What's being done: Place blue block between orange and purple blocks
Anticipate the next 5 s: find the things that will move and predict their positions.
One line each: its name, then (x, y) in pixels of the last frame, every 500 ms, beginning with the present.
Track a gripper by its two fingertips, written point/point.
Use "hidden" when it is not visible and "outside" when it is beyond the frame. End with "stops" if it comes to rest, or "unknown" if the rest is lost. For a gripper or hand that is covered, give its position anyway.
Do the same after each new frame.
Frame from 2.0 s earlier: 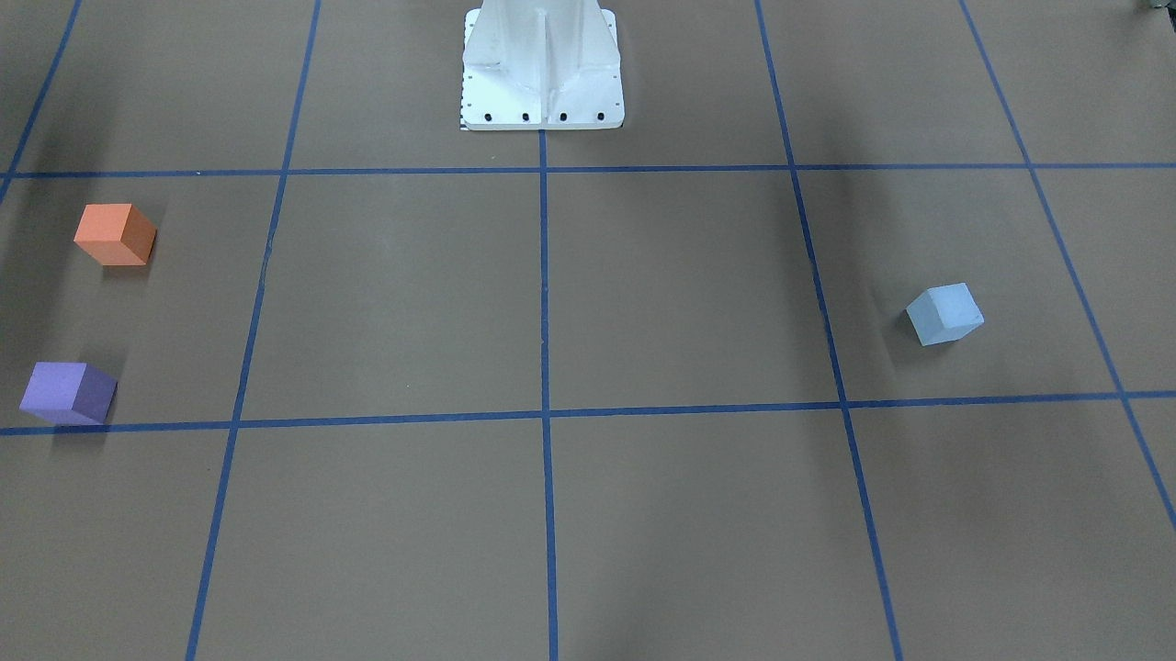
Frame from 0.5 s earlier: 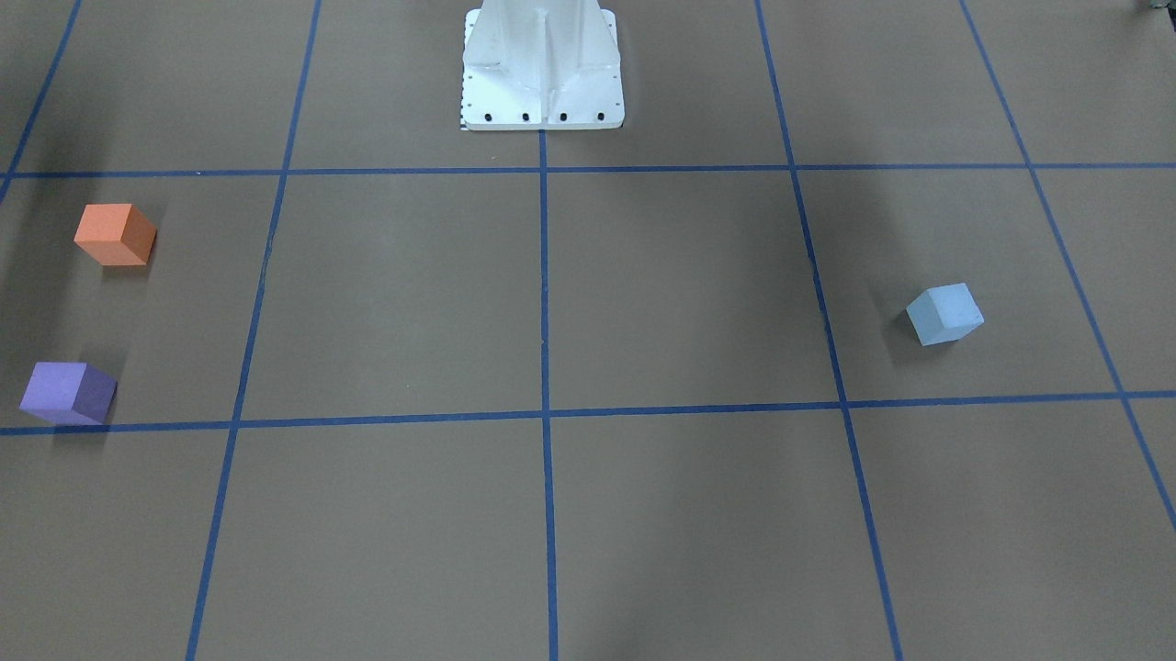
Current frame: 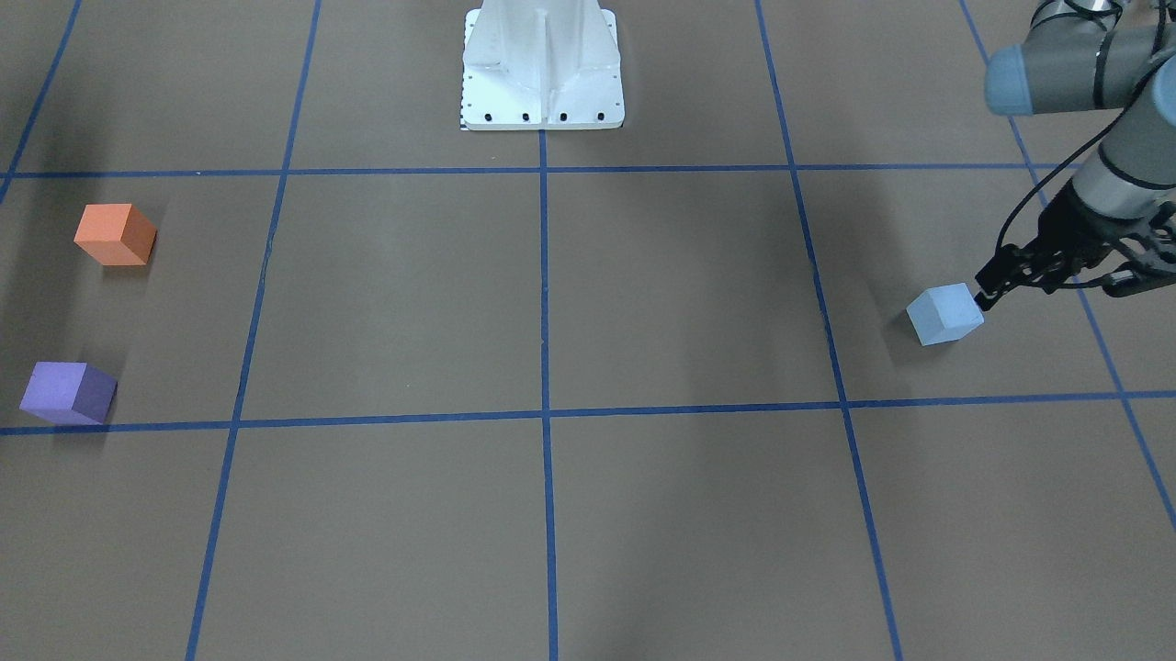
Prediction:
light blue block: (944, 314) (944, 314) (945, 314) (947, 313) (906, 307) (822, 295) (737, 284) (671, 285) (619, 297) (568, 309) (546, 314)
robot's left gripper: (1040, 290)/(980, 305) (982, 304)/(925, 317) (988, 303)/(930, 315) (980, 306)/(925, 316) (948, 296)/(917, 301) (900, 268)/(865, 273) (752, 270)/(712, 269) (626, 277)/(587, 277) (568, 305)/(531, 305) (575, 309)/(522, 310) (576, 301)/(509, 301)
robot's right gripper: outside outside outside outside outside outside outside outside outside (82, 169)/outside (164, 151)/(73, 160)

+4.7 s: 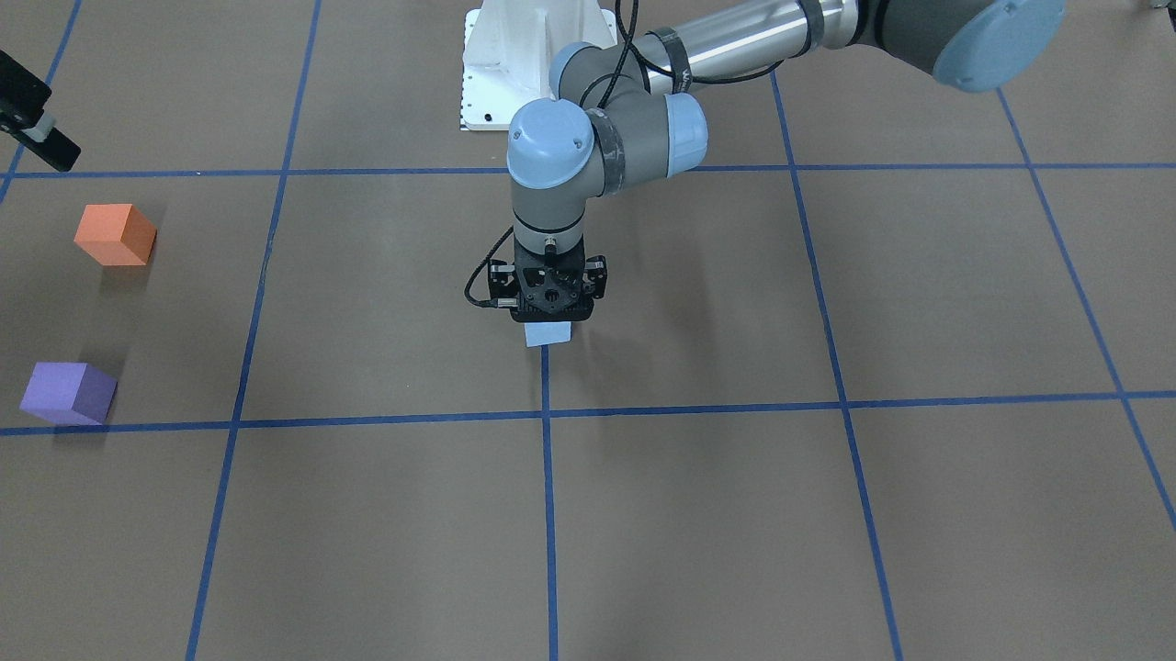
light blue block: (546, 314) (546, 314) (546, 314) (546, 314) (546, 314) (546, 314) (544, 315) (541, 316) (542, 315) (527, 312) (379, 300)
robot's left gripper: (577, 305)/(514, 306) (603, 309)/(532, 311) (771, 361)/(696, 363) (974, 369)/(895, 363) (1092, 370)/(1007, 361) (1106, 371)/(1019, 362) (1107, 370)/(1020, 361) (1106, 370)/(1020, 361) (1107, 370)/(1020, 360) (1136, 363)/(1049, 353) outside
robot's right gripper: (110, 160)/(20, 168) (229, 151)/(135, 158) (456, 176)/(362, 178) (567, 236)/(488, 239) (576, 283)/(508, 288) (572, 307)/(508, 312) (566, 312)/(504, 318) (567, 313)/(508, 320) (562, 317)/(525, 321) (556, 275)/(514, 279) (455, 242)/(408, 245)

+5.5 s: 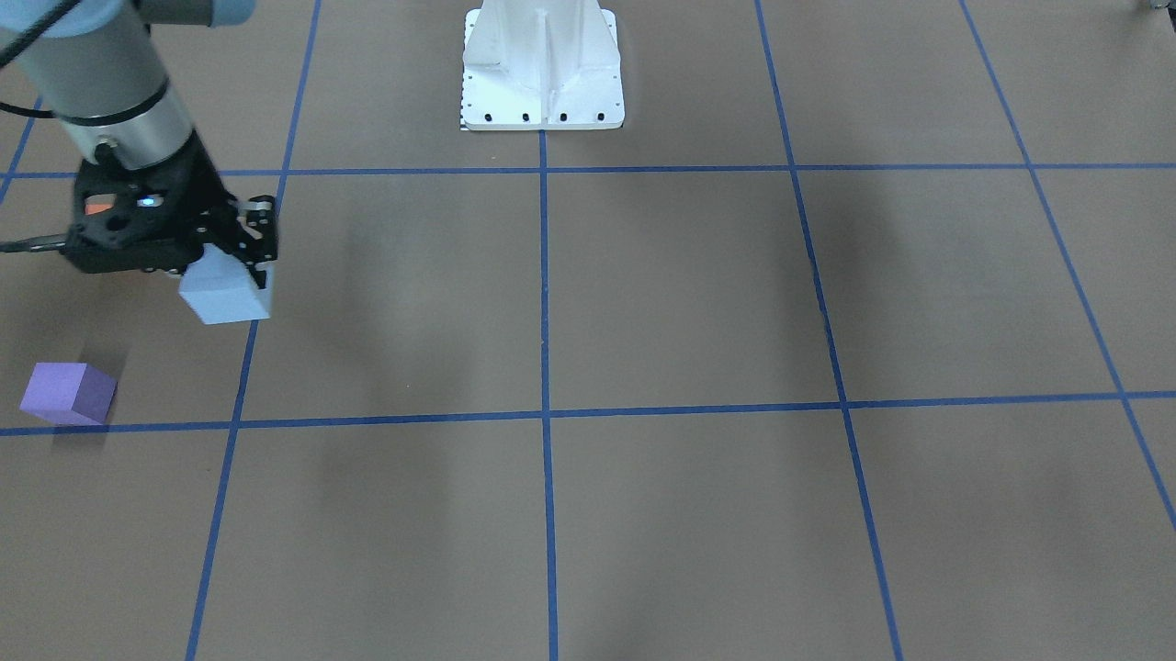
light blue block: (226, 286) (75, 312) (20, 316) (27, 292) (51, 295) (76, 298) (92, 299) (98, 301) stops
robot's right gripper: (263, 284)/(210, 290) (103, 313)/(46, 321) (44, 312)/outside (56, 293)/(13, 293) (100, 291)/(59, 293) (121, 300)/(80, 302) (127, 300)/(86, 302) (129, 305)/(88, 307) (133, 304)/(79, 306) (141, 296)/(71, 301) (34, 280)/outside

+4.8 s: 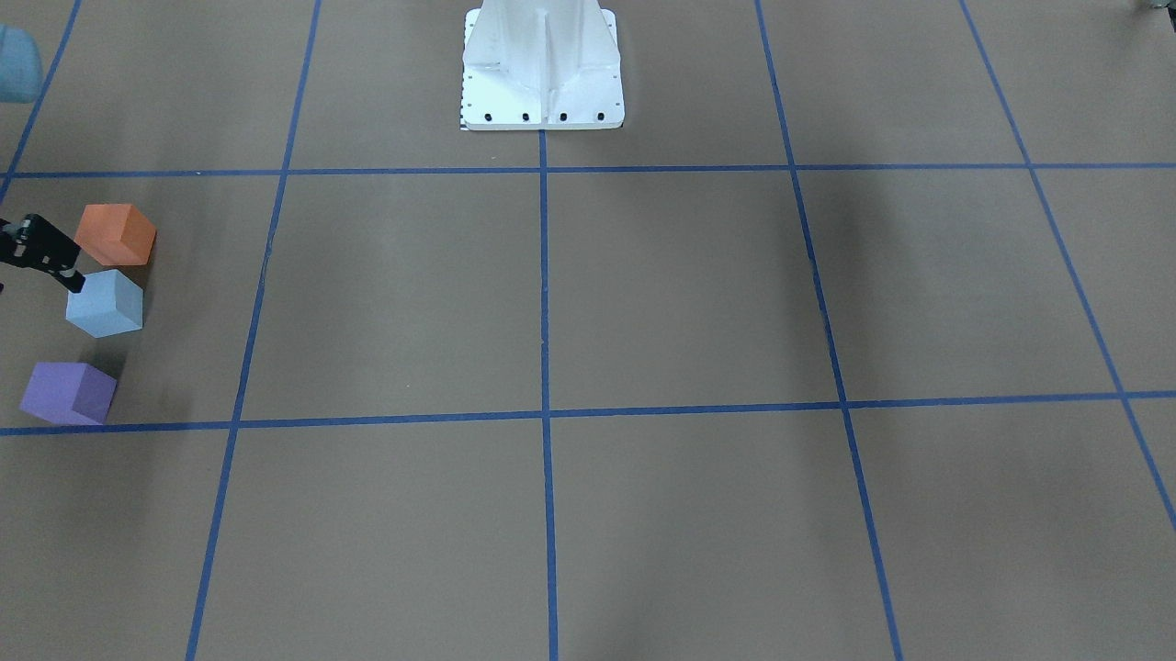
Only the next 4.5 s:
robot's right gripper: (87, 287)/(13, 294) outside outside outside outside stops

